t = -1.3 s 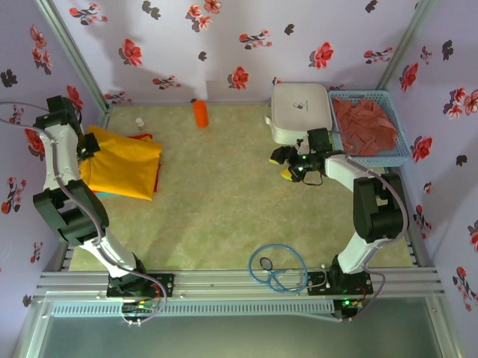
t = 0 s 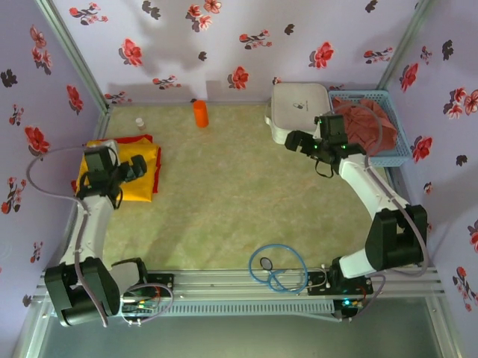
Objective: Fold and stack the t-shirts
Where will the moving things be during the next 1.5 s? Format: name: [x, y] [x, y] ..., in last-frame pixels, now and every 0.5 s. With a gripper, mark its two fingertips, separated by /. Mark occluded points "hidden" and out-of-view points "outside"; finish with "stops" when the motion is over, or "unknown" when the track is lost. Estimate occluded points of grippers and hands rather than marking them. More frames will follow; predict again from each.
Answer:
robot's left gripper: [111, 170]/[138, 161] [123, 180]/[149, 174] [127, 168]/[153, 164] [128, 166]/[153, 162]
robot's right gripper: [291, 142]/[314, 150] [311, 158]/[337, 161] [317, 162]/[343, 166] [325, 166]/[351, 172]

